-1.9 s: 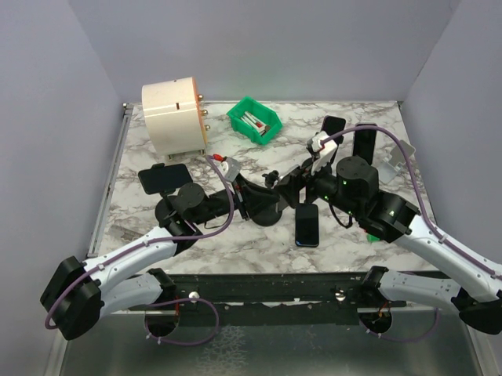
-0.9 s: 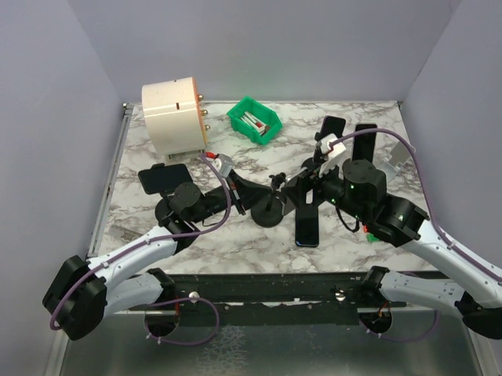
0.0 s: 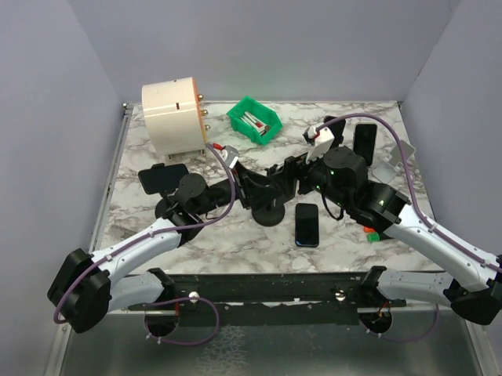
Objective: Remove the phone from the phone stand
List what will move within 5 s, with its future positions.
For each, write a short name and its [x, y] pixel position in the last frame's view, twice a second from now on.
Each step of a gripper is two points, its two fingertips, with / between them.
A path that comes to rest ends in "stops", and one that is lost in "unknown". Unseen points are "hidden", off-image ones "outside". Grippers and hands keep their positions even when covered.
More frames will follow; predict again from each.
robot's left gripper: [274, 179]/[281, 190] [277, 182]/[280, 186] [277, 182]/[280, 186] [275, 183]/[278, 186] [274, 181]/[277, 184] [273, 177]/[277, 180] [274, 177]/[277, 180] [275, 177]/[278, 180] [275, 177]/[278, 180] [274, 177]/[278, 180] [269, 183]/[271, 185]
robot's right gripper: [273, 176]/[294, 166] [273, 175]/[295, 165] [268, 176]/[294, 164] [271, 179]/[296, 168] [269, 175]/[296, 167] [272, 171]/[299, 165] [270, 166]/[297, 160] [272, 166]/[298, 162] [270, 168]/[297, 163] [273, 169]/[295, 164] [273, 177]/[293, 171]

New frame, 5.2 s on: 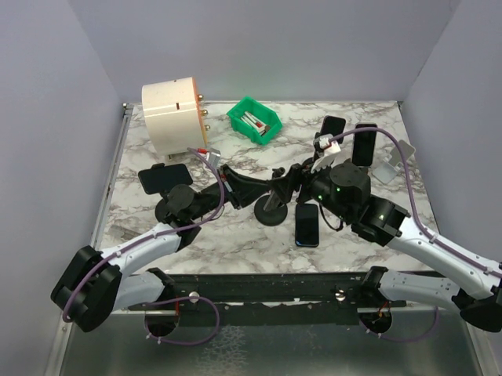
black phone with silver edge: [277, 193] [279, 195] [281, 190] [285, 184] [291, 183] [278, 178] [279, 177] [275, 175] [258, 180] [243, 220] [254, 231]
robot's left gripper: [267, 181]/[269, 183] [269, 179]/[270, 181] [268, 178]/[270, 181] [258, 167]/[268, 184] [254, 164]/[263, 193] [265, 171]/[273, 196] [273, 181]/[276, 188] [273, 179]/[273, 180] [257, 181]/[258, 182] [243, 226]/[243, 227] [255, 231]/[255, 231]
robot's right gripper: [273, 180]/[293, 173] [274, 182]/[293, 174] [271, 176]/[289, 167] [280, 171]/[297, 159] [283, 169]/[300, 158] [265, 167]/[284, 160] [259, 166]/[279, 160] [261, 165]/[280, 160] [277, 172]/[292, 162] [329, 204]/[345, 188] [339, 201]/[358, 186]

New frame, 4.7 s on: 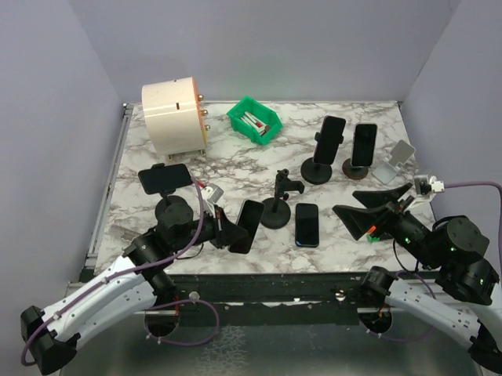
black phone with silver edge: [246, 226] [261, 234] [269, 250] [275, 248] [268, 253] [267, 253] [267, 254] [267, 254] [267, 254] [267, 253] [271, 250]
black round-base phone stand: [279, 200] [279, 200] [279, 200] [279, 200] [279, 200] [279, 200] [279, 200] [281, 201] [307, 196] [342, 191] [372, 196]
robot's left gripper: [246, 231]/[247, 231] [261, 239]/[262, 239] [269, 254]/[270, 254] [275, 252]/[275, 252] [269, 255]/[269, 255] [268, 256]/[269, 256] [267, 256]/[267, 256] [267, 256]/[268, 256] [267, 256]/[268, 256] [267, 256]/[267, 256] [271, 253]/[271, 253]
robot's right gripper: [334, 205]/[352, 191] [346, 196]/[365, 180] [349, 194]/[368, 178] [316, 194]/[339, 182] [293, 207]/[316, 195] [280, 196]/[302, 183] [271, 189]/[294, 177] [272, 185]/[291, 176] [285, 174]/[305, 165] [323, 150]/[350, 145] [352, 152]/[379, 155]

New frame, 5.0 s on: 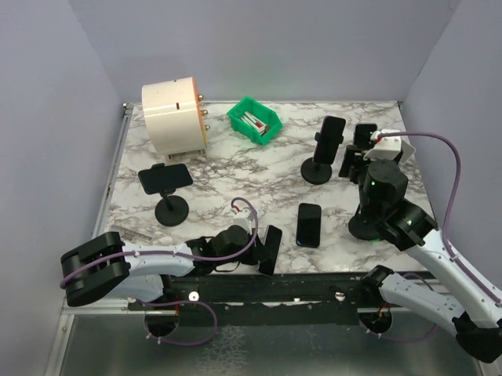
black phone with silver edge: [271, 251] [274, 248] [277, 248] [278, 248] [276, 248] [273, 249] [269, 251] [272, 246] [284, 233] [293, 228] [293, 229]
black round-base phone stand: [372, 197] [377, 183] [407, 169] [419, 170] [421, 172] [424, 174] [427, 178] stops
robot's left gripper: [271, 253]/[271, 253] [274, 251]/[274, 251] [277, 251]/[278, 251] [278, 251]/[278, 251] [277, 250]/[277, 251] [273, 252]/[274, 252] [269, 254]/[270, 254] [269, 253]/[269, 253] [285, 234]/[285, 234] [294, 230]/[296, 229] [290, 232]/[299, 228]
robot's right gripper: [350, 152]/[377, 154] [366, 139]/[393, 145] [404, 126]/[429, 137] [419, 125]/[442, 138] [423, 121]/[445, 133] [419, 129]/[442, 142] [413, 141]/[441, 158] [431, 132]/[460, 154] [375, 123]/[398, 135] [361, 138]/[380, 145] [357, 141]/[377, 147]

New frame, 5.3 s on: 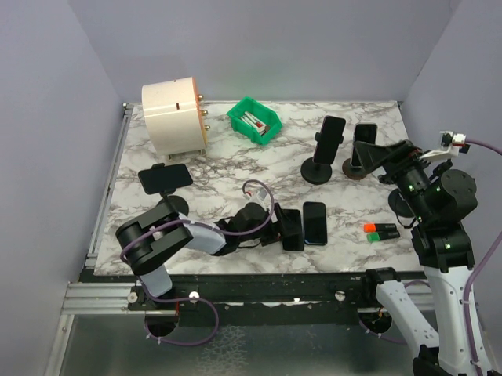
black round-base phone stand: [321, 158] [321, 158] [321, 158] [321, 158] [321, 158] [321, 158] [321, 158] [304, 160] [278, 169] [285, 172] [286, 172]
black phone with purple edge: [329, 140] [329, 140] [329, 140] [329, 140] [329, 140] [329, 140] [329, 140] [311, 143] [284, 154] [287, 160] [289, 158]
robot's left gripper: [285, 236]/[300, 229] [276, 234]/[295, 229] [258, 213]/[282, 218] [245, 197]/[270, 210] [241, 193]/[266, 209] [242, 194]/[267, 211] [242, 195]/[267, 211] [239, 193]/[264, 209] [231, 192]/[257, 205] [236, 195]/[262, 207] [237, 194]/[263, 206]
robot's right gripper: [356, 142]/[375, 149] [347, 140]/[367, 149] [328, 130]/[354, 138] [324, 135]/[350, 141] [324, 125]/[350, 133] [319, 122]/[344, 129] [320, 125]/[340, 129] [304, 129]/[325, 129] [273, 136]/[293, 131] [273, 148]/[294, 141] [275, 149]/[294, 139]

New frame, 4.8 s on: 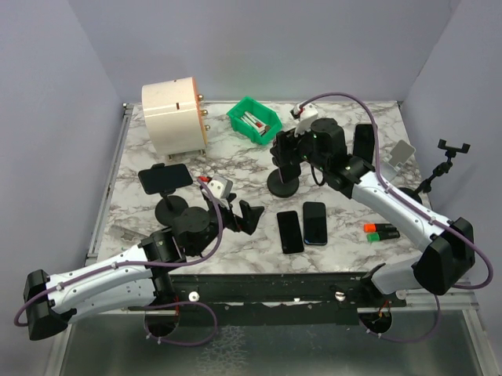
black phone with purple edge: [288, 158] [292, 157] [294, 155] [294, 155] [294, 155] [295, 155] [297, 157] [298, 159] stops
robot's left gripper: [237, 194]/[263, 206] [238, 195]/[264, 207] [239, 196]/[264, 207] [240, 197]/[266, 208] [241, 198]/[267, 209] [247, 196]/[273, 207] [261, 175]/[283, 178] [276, 167]/[292, 170] [281, 162]/[292, 165] [286, 162]/[292, 164] [288, 163]/[291, 165]
robot's right gripper: [273, 149]/[293, 139] [278, 150]/[299, 139] [278, 136]/[306, 127] [278, 150]/[305, 141] [279, 146]/[305, 137] [280, 146]/[301, 139] [283, 148]/[304, 142] [284, 149]/[305, 144] stops

